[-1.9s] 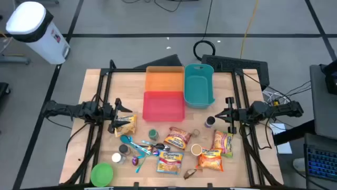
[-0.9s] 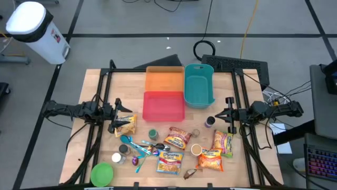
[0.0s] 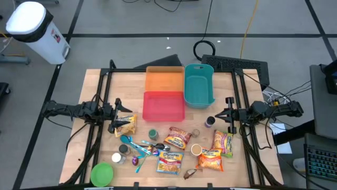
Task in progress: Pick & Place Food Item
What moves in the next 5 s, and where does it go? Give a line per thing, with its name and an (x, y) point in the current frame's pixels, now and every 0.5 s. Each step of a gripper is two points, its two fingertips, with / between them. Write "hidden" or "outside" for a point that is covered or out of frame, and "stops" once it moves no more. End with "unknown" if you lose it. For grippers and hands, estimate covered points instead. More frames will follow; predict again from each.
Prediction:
robot's right gripper: (213, 118)/(213, 118) (213, 118)/(213, 118) (213, 118)/(213, 118) (215, 119)/(215, 119) (219, 117)/(219, 117) (221, 116)/(220, 115) (219, 132)/(211, 119) (204, 129)/(205, 117) (223, 140)/(228, 131) (223, 142)/(229, 134) (226, 143)/(229, 139)

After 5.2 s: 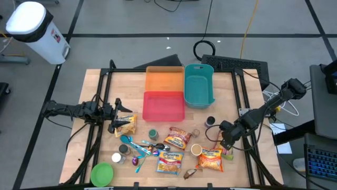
green and pink noodle packet: (224, 146) (227, 146) (227, 143) (219, 141) (206, 136) (193, 112) (193, 74) (196, 75) (196, 79) (196, 84) (196, 84)
robot's right gripper: (228, 143)/(229, 142) (229, 142)/(229, 142) (229, 140)/(229, 140) (222, 139)/(222, 139) (210, 133)/(210, 133) (191, 106)/(191, 106) (198, 68)/(198, 68) (196, 70)/(196, 70) (194, 75)/(194, 74) (193, 73)/(196, 68) (192, 105)/(191, 95)

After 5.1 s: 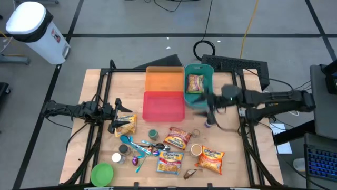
orange ramen packet: (211, 159) (211, 159) (211, 159) (211, 159) (211, 159) (211, 159) (211, 158) (214, 151) (213, 147) (213, 143) (213, 144)
robot's right gripper: (193, 117)/(191, 107) (202, 145)/(199, 135) (211, 152)/(209, 143) (212, 158)/(211, 151) (213, 157)/(213, 151) (213, 154)/(213, 153) (215, 155)/(215, 155) (217, 148)/(217, 148) (219, 154)/(216, 151) (207, 157)/(202, 142) (212, 150)/(212, 139)

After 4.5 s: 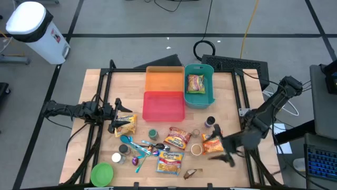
orange ramen packet: (213, 143) (213, 144) (214, 144) (211, 142) (205, 137) (199, 113) (195, 84) (201, 82) stops
robot's right gripper: (207, 157)/(202, 142) (212, 150)/(212, 139) (214, 149)/(214, 142) (214, 146)/(214, 145) (212, 143)/(212, 143) (196, 113)/(196, 113) (197, 80)/(197, 80) (206, 79)/(206, 79) (206, 80)/(206, 80) (206, 80)/(206, 80) (199, 78)/(203, 76)

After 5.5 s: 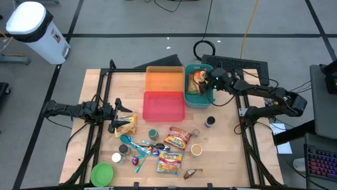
orange ramen packet: (201, 80) (201, 81) (200, 81) (200, 81) (200, 82) (204, 83) stops
robot's right gripper: (200, 82)/(205, 79) (205, 85)/(209, 82) (201, 80)/(205, 77) (203, 78)/(203, 78) (201, 78)/(201, 78) (205, 81)/(205, 81) (206, 83)/(207, 83) (202, 81)/(206, 80) (196, 78)/(200, 76) (201, 87)/(202, 84) (203, 91)/(203, 91)

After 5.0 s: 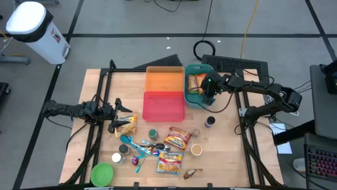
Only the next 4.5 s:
robot's right gripper: (203, 91)/(203, 91) (205, 84)/(205, 84) (204, 81)/(204, 81) (204, 81)/(204, 80) (202, 100)/(202, 99) (206, 135)/(201, 125) (211, 143)/(211, 133) (216, 133)/(219, 126) (212, 132)/(215, 124) (207, 130)/(210, 122)

